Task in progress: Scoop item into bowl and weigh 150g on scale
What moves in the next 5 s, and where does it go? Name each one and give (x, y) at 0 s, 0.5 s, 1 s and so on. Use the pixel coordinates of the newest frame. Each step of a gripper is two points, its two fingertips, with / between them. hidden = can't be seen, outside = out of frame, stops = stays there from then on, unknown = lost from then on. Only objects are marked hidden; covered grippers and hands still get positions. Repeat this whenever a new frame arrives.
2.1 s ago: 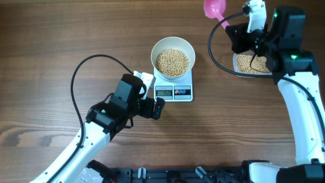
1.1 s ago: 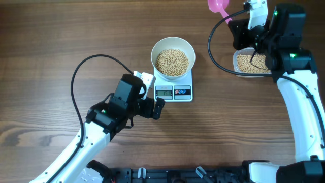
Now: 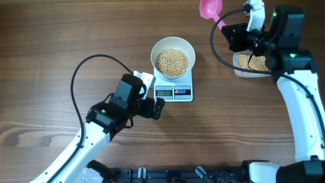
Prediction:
pink plastic scoop: (215, 14) (213, 13) (199, 26) (183, 40) (177, 47) (176, 51) (175, 55) (174, 56) (173, 57) (172, 58) (173, 51)
robot's right gripper: (223, 29)/(223, 29) (222, 29)/(222, 29) (192, 47)/(192, 47) (189, 55)/(189, 55) (190, 59)/(190, 59) (190, 61)/(190, 61) (186, 64)/(186, 64) (189, 63)/(189, 63) (183, 70)/(183, 70) (183, 67)/(183, 67) (185, 61)/(185, 61)

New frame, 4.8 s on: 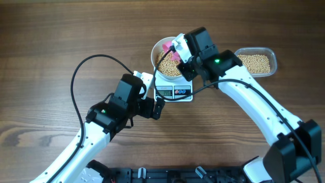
pink plastic scoop: (173, 52) (173, 50) (178, 47) (181, 44) (181, 45) (181, 45) (181, 45) (179, 45) (189, 33) (240, 29) (268, 51)
robot's right gripper: (184, 62)/(185, 62) (185, 61)/(185, 61) (190, 58)/(190, 57) (192, 56)/(193, 56) (193, 56)/(193, 56) (193, 56)/(193, 56) (192, 56)/(192, 56) (190, 57)/(190, 57) (197, 44)/(198, 44) (252, 39)/(252, 39) (274, 65)/(274, 66)

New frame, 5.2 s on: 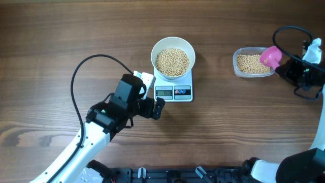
pink plastic scoop: (275, 61) (273, 63) (270, 65) (267, 67) (268, 68) (268, 69) (262, 68) (259, 68) stops
robot's right gripper: (277, 70)/(278, 70) (275, 73)/(276, 74) (268, 71)/(269, 71) (266, 69)/(270, 73) (263, 62)/(275, 74) (264, 58)/(281, 74) (277, 53)/(296, 69) (282, 49)/(303, 64) (293, 55)/(322, 70) (293, 62)/(318, 80) (287, 63)/(308, 83)

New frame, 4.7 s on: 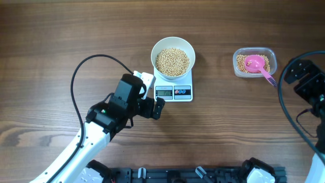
robot's right gripper: (292, 60)/(314, 80) (285, 64)/(304, 84) (284, 60)/(299, 83) (282, 59)/(302, 79) (266, 66)/(299, 70) (243, 82)/(276, 76) (234, 90)/(265, 83) (239, 90)/(270, 86) (239, 91)/(269, 87) (235, 94)/(264, 91) (234, 94)/(263, 91)

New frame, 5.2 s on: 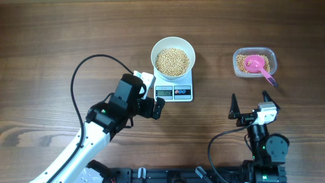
robot's left gripper: (141, 94)/(164, 103) (141, 94)/(164, 103) (141, 94)/(164, 103) (141, 94)/(164, 103) (141, 94)/(164, 103) (141, 94)/(164, 103) (141, 94)/(164, 103) (128, 94)/(153, 103) (95, 94)/(123, 96) (94, 93)/(122, 97) (86, 92)/(113, 93)

